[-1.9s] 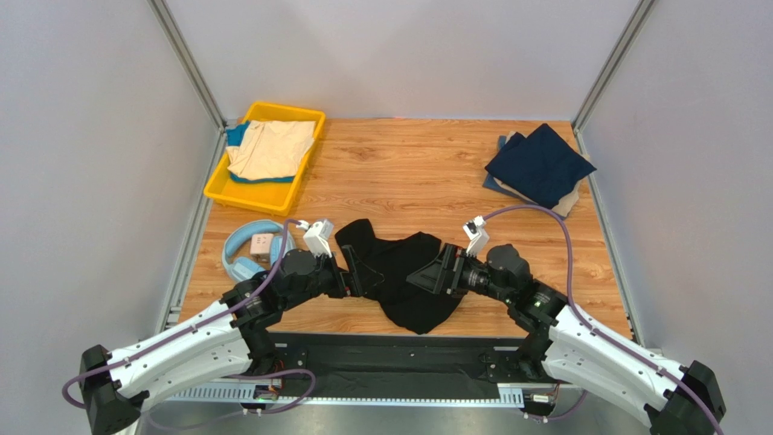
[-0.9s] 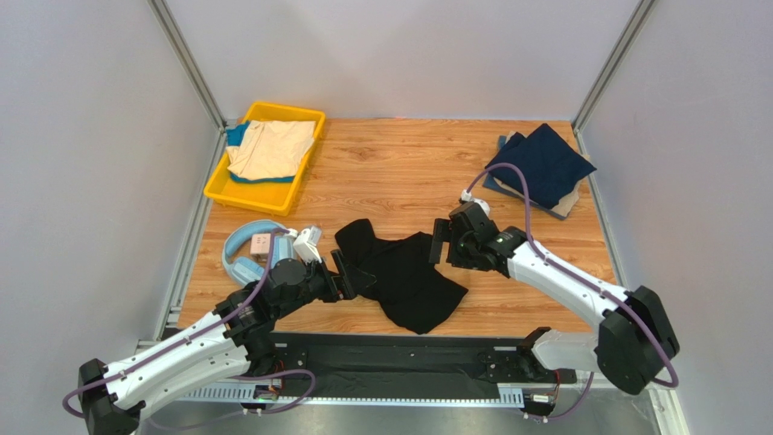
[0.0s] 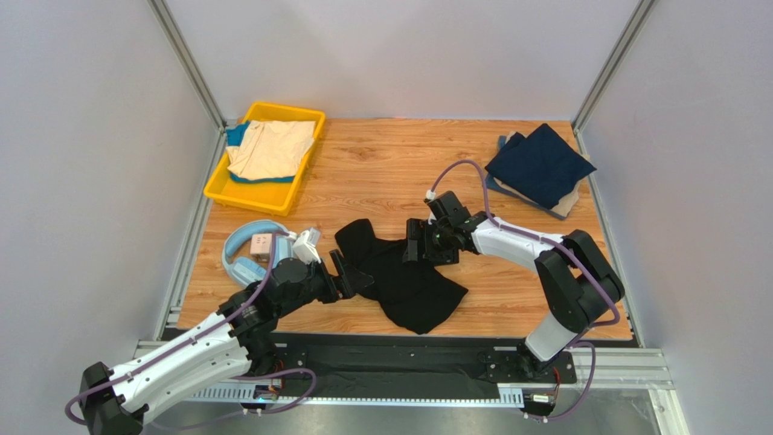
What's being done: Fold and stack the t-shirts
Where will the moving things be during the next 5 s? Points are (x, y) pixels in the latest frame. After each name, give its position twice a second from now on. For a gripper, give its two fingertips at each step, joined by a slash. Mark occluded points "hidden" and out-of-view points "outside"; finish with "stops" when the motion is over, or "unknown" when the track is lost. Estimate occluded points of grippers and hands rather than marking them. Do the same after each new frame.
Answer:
black t-shirt: (403, 277) (397, 276) (393, 253) (383, 191) (387, 181) (408, 216) (420, 202) (414, 260) (413, 265) (413, 265) (413, 250)
robot's right gripper: (402, 262)/(431, 263) (412, 265)/(412, 265) (397, 230)/(397, 230) (375, 176)/(375, 175) (386, 158)/(386, 157) (410, 196)/(410, 196) (414, 176)/(415, 176) (397, 274)/(409, 268) (394, 262)/(418, 251) (404, 256)/(404, 256) (398, 232)/(399, 232)

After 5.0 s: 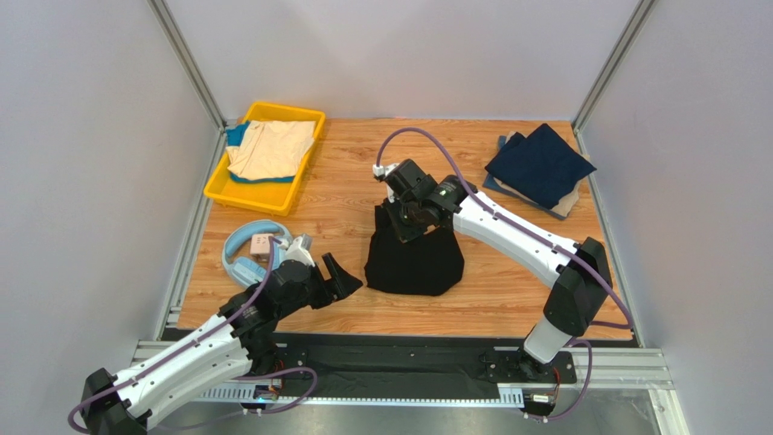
black t-shirt: (414, 251) (394, 209) (408, 234) (419, 252) (424, 256) (426, 258) (428, 247) (425, 221) (384, 229) (358, 243) (383, 241)
robot's left gripper: (340, 289)/(360, 281) (340, 289)/(360, 281) (334, 287)/(355, 279) (344, 274)/(369, 270) (353, 258)/(377, 254) (367, 256)/(386, 254) (366, 256)/(366, 256) (319, 183)/(319, 183) (303, 179)/(303, 179) (323, 196)/(323, 196) (419, 203)/(419, 203)
robot's right gripper: (400, 236)/(400, 236) (389, 179)/(389, 178) (413, 190)/(413, 190) (430, 222)/(430, 222) (440, 224)/(440, 224) (439, 225)/(439, 225) (447, 230)/(447, 230) (493, 202)/(493, 202) (481, 219)/(507, 217) (457, 214)/(482, 212) (469, 210)/(496, 210)

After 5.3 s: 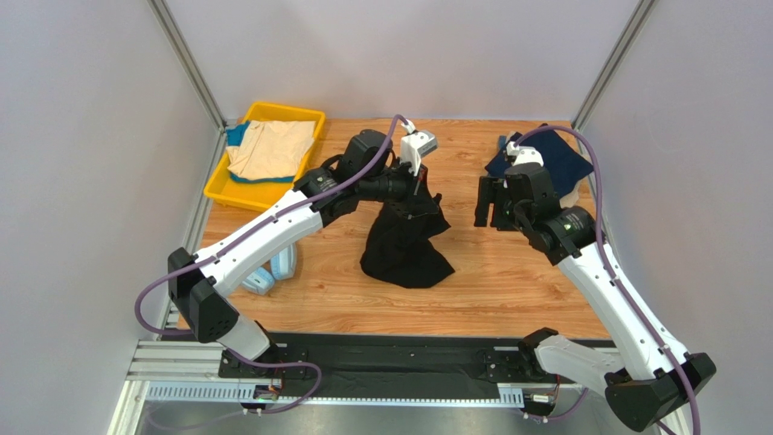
black t-shirt: (405, 239) (417, 250) (391, 288) (385, 288) stops
robot's left gripper: (437, 208)/(437, 208) (352, 189)/(352, 189) (335, 257)/(335, 257) (301, 263)/(301, 263) (297, 269)/(297, 269) stops
robot's right gripper: (477, 212)/(510, 213) (460, 218)/(491, 219) (436, 213)/(464, 212) (394, 237)/(419, 233) (359, 233)/(382, 226) (332, 246)/(350, 239) (322, 251)/(339, 243) (317, 248)/(334, 238) (326, 247)/(344, 236) (321, 242)/(340, 229) (320, 246)/(335, 234)

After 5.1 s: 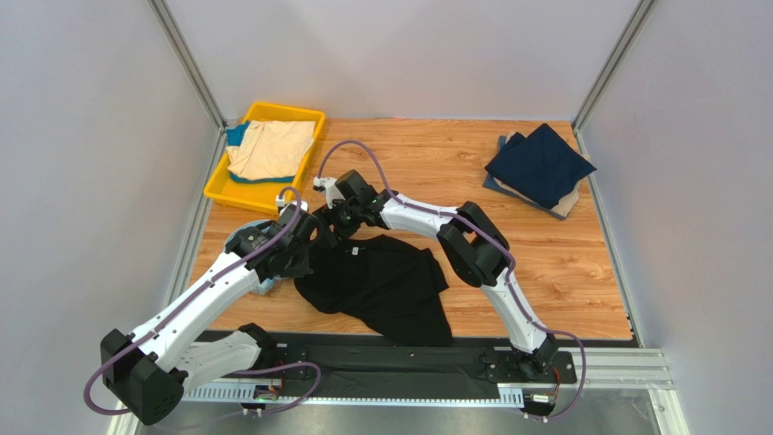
black t-shirt: (379, 286) (380, 288) (391, 283) (414, 267) (432, 256) stops
robot's left gripper: (301, 269)/(301, 269) (302, 269)/(302, 269) (297, 270)/(306, 270) (297, 271)/(313, 271) (307, 265)/(323, 265) (312, 262)/(328, 262) (310, 263)/(326, 264) stops
robot's right gripper: (319, 248)/(334, 236) (327, 251)/(327, 251) (363, 234)/(363, 234) (420, 189)/(420, 189) (467, 210)/(467, 210) (467, 206)/(491, 204) (451, 218)/(471, 217) (452, 233)/(474, 232) (446, 202)/(469, 202) (456, 218)/(459, 218) (456, 208)/(456, 208)

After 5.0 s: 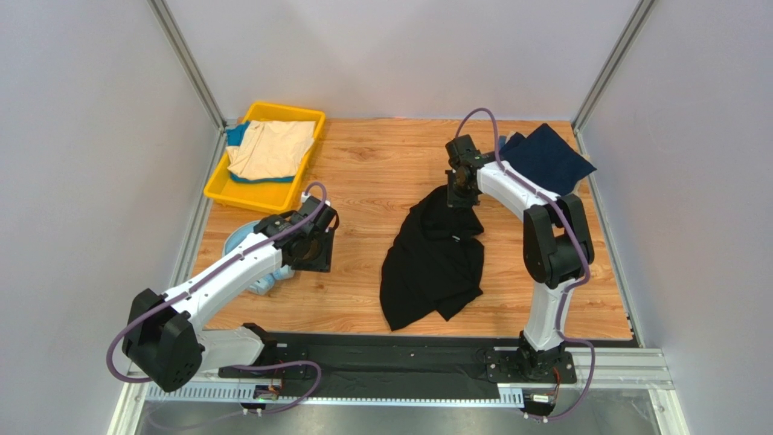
robot's left gripper: (311, 267)/(326, 268) (311, 268)/(326, 269) (313, 269)/(327, 270) (312, 269)/(327, 270) (313, 269)/(327, 270) (314, 269)/(328, 270) (341, 272)/(358, 276) (396, 278)/(410, 286) (395, 284)/(409, 293) (394, 287)/(407, 295) (401, 299)/(401, 299)
robot's right gripper: (456, 210)/(456, 210) (443, 199)/(455, 199) (427, 216)/(441, 216) (423, 228)/(437, 228) (434, 227)/(434, 227) (439, 209)/(440, 209) (448, 194)/(448, 194) (451, 188)/(451, 188) (462, 169)/(462, 169) (474, 154)/(474, 154) (478, 153)/(478, 153)

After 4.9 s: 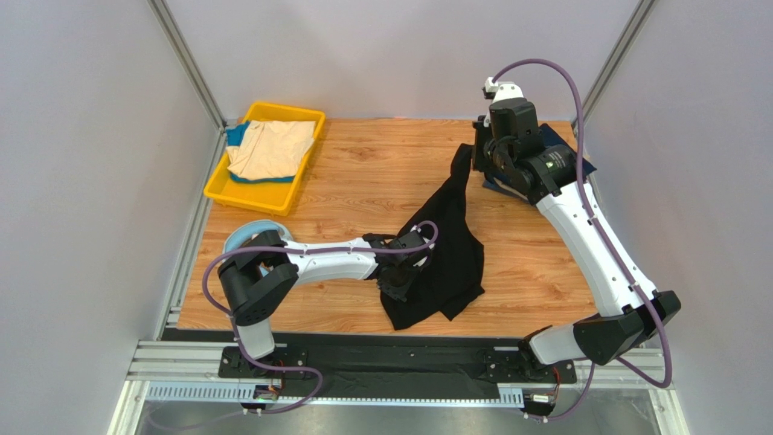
black t-shirt: (437, 251) (438, 250) (443, 240) (443, 239) (443, 239) (443, 239) (443, 239) (443, 239) (442, 237) (445, 226) (442, 220)
robot's left gripper: (400, 299)/(400, 299) (394, 296)/(394, 296) (362, 269)/(362, 269) (389, 264)/(399, 269) (423, 286)/(437, 297) (429, 293)/(442, 305) (429, 302)/(441, 315) (426, 299)/(435, 309) (427, 300)/(427, 300) (384, 231)/(384, 231) (335, 217)/(335, 217)
robot's right gripper: (477, 153)/(477, 153) (495, 150)/(495, 150) (507, 148)/(507, 148) (508, 149)/(508, 149) (508, 155)/(509, 155) (508, 155)/(508, 155) (508, 155)/(508, 155) (507, 158)/(507, 158) (507, 159)/(507, 159) (512, 161)/(512, 161) (521, 159)/(521, 159)

